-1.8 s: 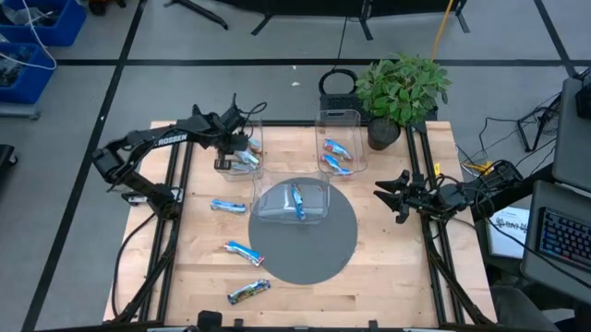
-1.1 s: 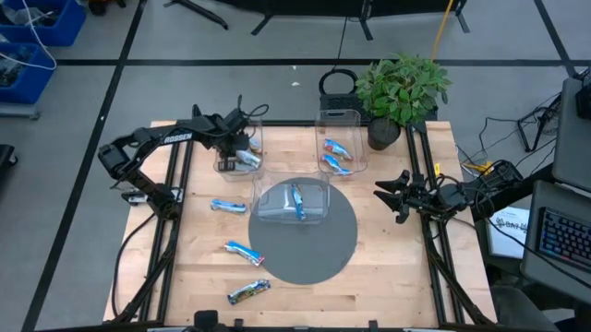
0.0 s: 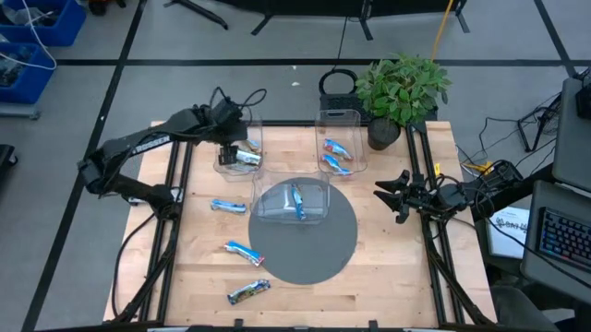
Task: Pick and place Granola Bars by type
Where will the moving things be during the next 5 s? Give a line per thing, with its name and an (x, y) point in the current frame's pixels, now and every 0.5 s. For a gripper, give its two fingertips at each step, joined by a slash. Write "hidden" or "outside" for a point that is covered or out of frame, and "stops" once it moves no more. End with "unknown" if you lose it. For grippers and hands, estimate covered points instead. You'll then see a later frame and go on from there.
blue granola bar: (297, 202) (297, 202) (297, 202) (297, 202) (297, 202) (297, 202) (297, 202) (297, 203) (293, 207) (290, 211) (290, 211)
robot's left gripper: (236, 130)/(238, 145) (222, 169)/(220, 185) (223, 187)/(219, 203) (222, 195)/(218, 210) (224, 197)/(219, 213) (224, 200)/(219, 215) (237, 201)/(233, 216) (241, 201)/(238, 216) (235, 199)/(234, 214) (237, 197)/(236, 212) (237, 205)/(237, 208)

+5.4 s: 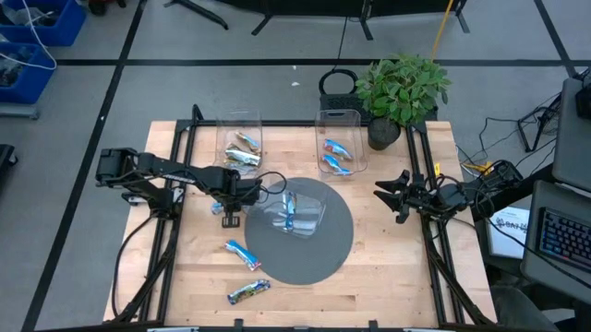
light blue granola bar: (227, 204) (223, 198) (221, 189) (236, 180) (258, 175) (268, 186) (278, 197) (278, 202) stops
robot's left gripper: (237, 207)/(237, 207) (232, 201)/(232, 201) (229, 190)/(229, 190) (242, 176)/(242, 176) (269, 167)/(269, 167) (283, 173)/(283, 173) (283, 187)/(283, 187) (280, 196)/(280, 196) (283, 195)/(286, 197) (285, 181)/(294, 187) (282, 197)/(288, 213)

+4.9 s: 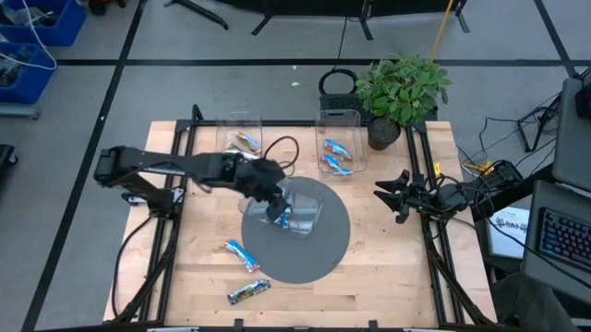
green and blue granola bar: (248, 291) (248, 291) (248, 291) (248, 291) (248, 291) (248, 291) (248, 291) (248, 291) (251, 274) (260, 236) (272, 193)
robot's left gripper: (284, 191)/(292, 204) (267, 220)/(271, 242) (249, 230)/(257, 253) (232, 261)/(239, 285) (231, 272)/(238, 296) (237, 276)/(244, 299) (241, 279)/(248, 301) (244, 288)/(245, 291) (244, 289)/(245, 290) (260, 257)/(261, 258) (275, 195)/(275, 195)

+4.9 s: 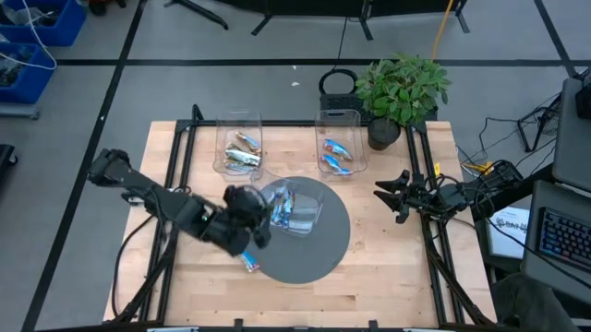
green and blue granola bar: (268, 206) (286, 159) (292, 178) hidden hidden hidden hidden (272, 201) stops
robot's left gripper: (272, 208)/(273, 209) (286, 156)/(287, 156) (291, 178)/(292, 179) (282, 196)/(283, 196) (275, 204)/(275, 204) (269, 205)/(273, 207) (279, 201)/(291, 207) (279, 189)/(294, 199) (279, 186)/(290, 200) (274, 191)/(276, 211) (247, 201)/(241, 220)

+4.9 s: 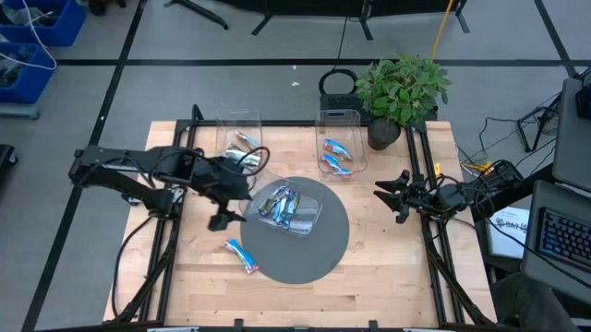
blue and pink granola bar: (241, 255) (241, 255) (241, 255) (241, 255) (241, 255) (241, 255) (241, 256) (242, 256) (243, 256) (247, 258) (258, 258)
robot's left gripper: (254, 199)/(248, 219) (230, 208)/(218, 226) (222, 217)/(208, 236) (229, 232)/(215, 250) (236, 234)/(223, 251) (240, 235)/(228, 251) (243, 242)/(231, 257) (244, 243)/(233, 258) (243, 249)/(242, 250) (245, 251)/(245, 251) (257, 250)/(257, 251)

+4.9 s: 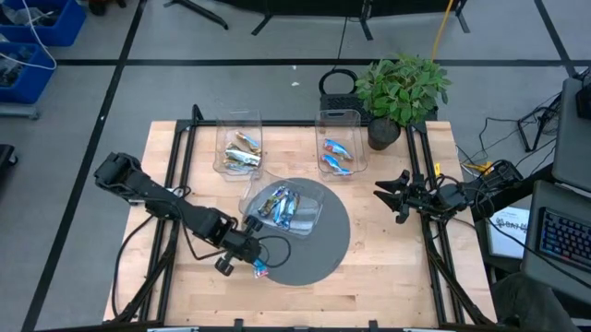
blue and pink granola bar: (252, 260) (284, 248) (312, 208) (317, 182) (296, 153) (275, 125) (286, 133) (290, 136) (291, 137) (292, 139) (295, 130)
robot's left gripper: (254, 252)/(253, 252) (280, 241)/(280, 242) (308, 206)/(308, 207) (316, 181)/(316, 181) (291, 148)/(291, 149) (279, 124)/(279, 125) (287, 134)/(287, 135) (288, 133)/(288, 134) (289, 136)/(289, 136) (289, 131)/(290, 145) (271, 127)/(271, 151)
robot's right gripper: (374, 192)/(375, 184) (374, 192)/(375, 184) (382, 190)/(381, 181) (404, 160)/(404, 148) (354, 134)/(361, 120) (293, 133)/(300, 115) (284, 140)/(290, 123) (285, 141)/(289, 128) (287, 136)/(288, 133) (287, 135)/(288, 133) (293, 126)/(293, 124)

